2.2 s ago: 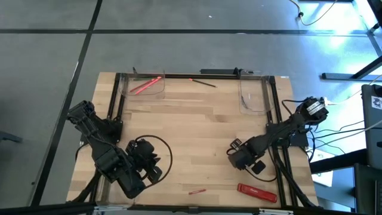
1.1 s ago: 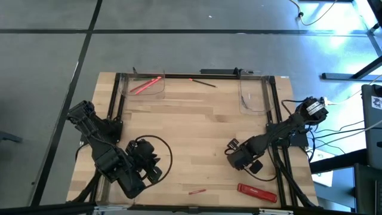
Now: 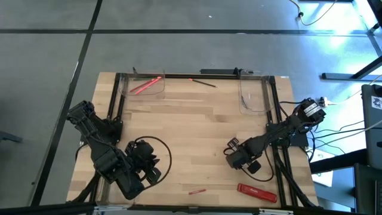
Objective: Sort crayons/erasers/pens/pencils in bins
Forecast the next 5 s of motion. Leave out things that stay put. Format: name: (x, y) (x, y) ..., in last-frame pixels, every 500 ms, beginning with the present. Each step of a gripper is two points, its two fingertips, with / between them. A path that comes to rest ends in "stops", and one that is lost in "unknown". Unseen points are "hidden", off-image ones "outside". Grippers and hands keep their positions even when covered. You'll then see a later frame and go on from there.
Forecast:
robot's left gripper: (156, 157)/(159, 160) (156, 157)/(159, 160) (157, 156)/(159, 159) (164, 150)/(166, 153) (172, 144)/(174, 148) (183, 141)/(185, 145) (187, 136)/(189, 140) (188, 137)/(190, 140) (191, 137)/(193, 141) (192, 139)/(192, 140) (189, 143)/(190, 144)
robot's right gripper: (240, 158)/(240, 158) (233, 161)/(233, 160) (207, 153)/(207, 152) (186, 138)/(185, 138) (181, 139)/(180, 138) (180, 139)/(180, 138) (181, 140)/(180, 139) (181, 140)/(180, 139) (181, 140)/(180, 139) (182, 142)/(181, 141) (192, 144)/(188, 136)

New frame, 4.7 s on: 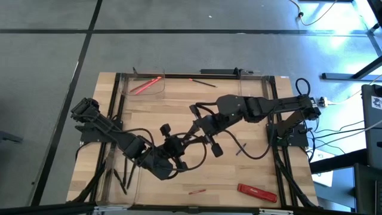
robot's left gripper: (192, 140)/(192, 140) (180, 148)/(180, 148) (137, 172)/(138, 172) (125, 181)/(126, 181) (126, 184)/(127, 184) (124, 184)/(128, 185) (135, 183)/(139, 185) (161, 165)/(163, 169) (165, 163)/(167, 166) stops
robot's right gripper: (183, 144)/(181, 140) (202, 142)/(197, 133) (207, 139)/(203, 131) (207, 139)/(203, 131) (207, 139)/(203, 131) (207, 139)/(203, 131) (226, 145)/(222, 137) (243, 156)/(240, 149) (242, 150)/(239, 144) (242, 154)/(239, 148) (242, 153)/(240, 150)

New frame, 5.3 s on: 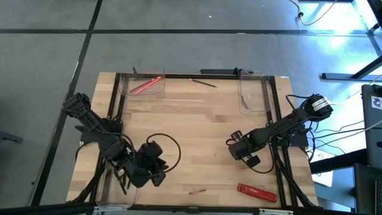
blue-grey crayon: hidden hidden hidden hidden hidden (254, 103) (254, 103) (259, 99) hidden hidden (261, 99)
robot's left gripper: (166, 163)/(168, 167) (166, 163)/(168, 167) (166, 163)/(168, 167) (166, 163)/(168, 166) (167, 160)/(169, 164) (168, 158)/(170, 162) (168, 158)/(170, 162) (171, 158)/(173, 162) (183, 158)/(184, 162) (183, 156)/(185, 160) (177, 158)/(179, 163)
robot's right gripper: (240, 152)/(240, 152) (236, 152)/(236, 151) (228, 142)/(228, 140) (236, 100)/(237, 99) (249, 90)/(250, 89) (253, 99)/(254, 99) (250, 100)/(253, 99) (240, 97)/(244, 95) (242, 109)/(242, 105) (234, 145)/(232, 140) (221, 164)/(218, 160)

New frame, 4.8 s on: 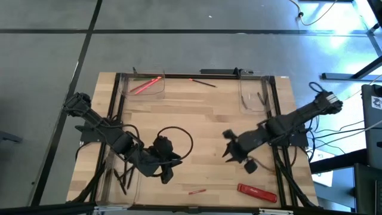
robot's left gripper: (181, 158)/(182, 162) (173, 161)/(174, 165) (166, 170)/(166, 174) (165, 171)/(166, 176) (165, 171)/(166, 176) (165, 171)/(166, 176) (165, 171)/(166, 176) (165, 171)/(166, 176) (165, 171)/(166, 176) (166, 169)/(167, 173) (176, 145)/(178, 150)
robot's right gripper: (226, 161)/(223, 157) (210, 170)/(208, 165) (205, 182)/(203, 178) (203, 194)/(200, 190) (199, 194)/(197, 190) (200, 193)/(198, 189) (199, 189)/(199, 188) (197, 182)/(197, 181) (197, 157)/(197, 155) (213, 114)/(214, 113) (236, 84)/(236, 83)

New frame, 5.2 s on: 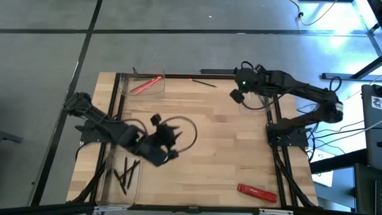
robot's left gripper: (180, 129)/(182, 133) (180, 96)/(183, 99) (178, 84)/(180, 87) (179, 80)/(181, 84) (189, 81)/(188, 84) (189, 83)/(189, 87) (186, 87)/(186, 90) stops
robot's right gripper: (240, 82)/(240, 81) (249, 88)/(251, 88) (250, 96)/(251, 96) (248, 96)/(252, 95) (240, 80)/(244, 78) (216, 78)/(218, 75) (209, 83)/(211, 79) (212, 85)/(214, 82) (209, 85)/(211, 82) (211, 89)/(212, 86) (211, 88)/(212, 87)

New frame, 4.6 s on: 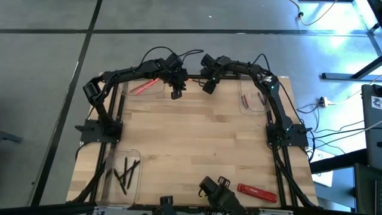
black pencil with red eraser: (202, 82) (202, 83) (201, 88) (199, 95) (195, 94) stops
robot's left gripper: (186, 87)/(186, 90) (185, 87)/(185, 90) (184, 88)/(185, 91) (183, 89)/(183, 92) (180, 94)/(179, 98) (187, 91)/(186, 94) (184, 90)/(184, 93) (185, 89)/(185, 93) (185, 91)/(185, 94) (184, 94)/(184, 94) (183, 91)/(183, 91)
robot's right gripper: (211, 89)/(212, 86) (211, 88)/(212, 88) (210, 90)/(210, 90) (206, 98)/(206, 98) (205, 97)/(205, 97) (205, 90)/(205, 90) (205, 88)/(205, 88) (204, 90)/(204, 89) (204, 89)/(204, 89) (204, 89)/(204, 89) (208, 81)/(208, 81)

